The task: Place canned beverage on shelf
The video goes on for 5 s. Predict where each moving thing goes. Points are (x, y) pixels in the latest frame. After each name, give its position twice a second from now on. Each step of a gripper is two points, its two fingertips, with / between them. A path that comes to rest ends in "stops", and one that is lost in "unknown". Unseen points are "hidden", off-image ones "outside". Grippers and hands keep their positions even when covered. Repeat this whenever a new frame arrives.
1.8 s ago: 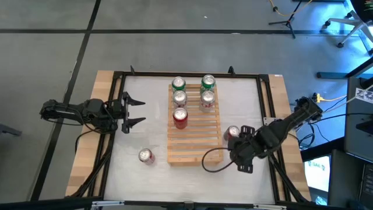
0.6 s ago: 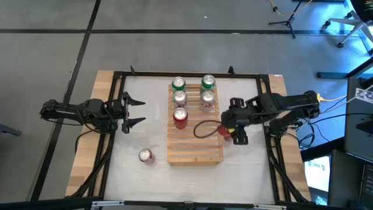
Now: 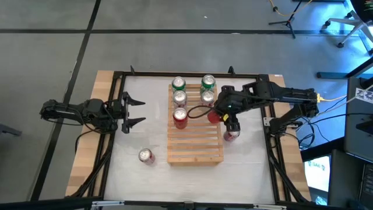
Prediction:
red soda can: (216, 114) (214, 116) (212, 118) stops
robot's right gripper: (220, 120)/(219, 106) (215, 122)/(213, 109) (213, 123)/(211, 110) (214, 125)/(211, 112) (213, 126)/(210, 113) (212, 127)/(209, 113) (212, 128)/(209, 112) (211, 126)/(209, 110) stops

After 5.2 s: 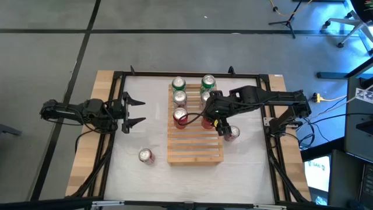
robot's left gripper: (146, 104)/(146, 118) (146, 104)/(146, 118) (146, 104)/(146, 118) (146, 104)/(146, 118) (146, 104)/(146, 118) (146, 104)/(146, 118) (146, 104)/(146, 118) (146, 104)/(146, 118) (143, 99)/(142, 113) (140, 94)/(141, 108) (146, 93)/(147, 107)
robot's right gripper: (212, 125)/(209, 109) (212, 126)/(209, 111) (212, 126)/(209, 109) (210, 124)/(207, 107) (209, 123)/(207, 105) (218, 121)/(216, 104) (234, 126)/(232, 107) (236, 128)/(234, 110) (235, 129)/(235, 111) (232, 132)/(231, 115) (231, 131)/(231, 115)

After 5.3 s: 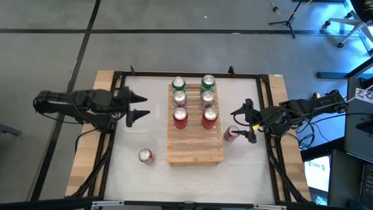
red and white soda can: (146, 156) (146, 156) (146, 156) (146, 156) (146, 156) (146, 156) (147, 156) (147, 156) (147, 155) (150, 153) (157, 150)
robot's left gripper: (149, 99)/(151, 111) (154, 119)/(156, 132) (147, 140)/(149, 153) (144, 149)/(147, 161) (142, 146)/(146, 159) (143, 147)/(148, 160) (145, 148)/(149, 161) (146, 149)/(149, 160) (145, 150)/(148, 161) (145, 148)/(148, 160) (153, 140)/(155, 152)

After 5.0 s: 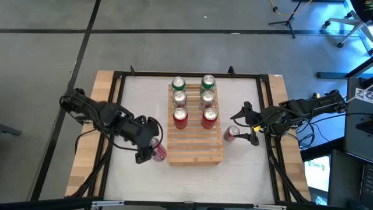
red and white soda can: (157, 150) (170, 143) (179, 138) stops
robot's left gripper: (153, 140)/(155, 152) (167, 130)/(168, 143) (177, 127)/(176, 140) (179, 126)/(178, 138) (177, 127)/(176, 139) (177, 125)/(177, 138) (177, 124)/(177, 139) (179, 125)/(178, 139) (183, 126)/(182, 140) stops

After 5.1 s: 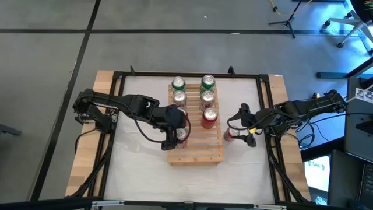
robot's left gripper: (183, 125)/(183, 141) (183, 124)/(182, 142) (181, 121)/(180, 139) (165, 106)/(164, 126) (152, 105)/(152, 122) (154, 107)/(153, 124) (157, 110)/(157, 127) (156, 107)/(156, 122) (152, 106)/(152, 121) (148, 107)/(147, 122) (148, 109)/(148, 123)
robot's right gripper: (231, 137)/(229, 121) (231, 137)/(229, 121) (231, 137)/(229, 121) (230, 137)/(229, 121) (230, 137)/(229, 121) (233, 132)/(233, 117) (235, 133)/(236, 117) (231, 142)/(231, 126) stops

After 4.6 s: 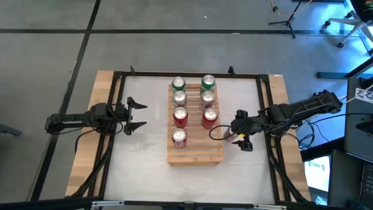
red and white soda can: (231, 134) (231, 134) (231, 134) (231, 134) (231, 134) (231, 135) (231, 136) (232, 142) (232, 140) (228, 139) (222, 139)
robot's right gripper: (232, 143)/(231, 127) (232, 143)/(231, 127) (231, 141)/(230, 125) (234, 140)/(234, 124) (233, 139)/(234, 124) (232, 141)/(232, 127) (232, 140)/(232, 129) (232, 146)/(232, 135) (235, 143)/(234, 131) (235, 140)/(234, 127) (224, 145)/(222, 132)

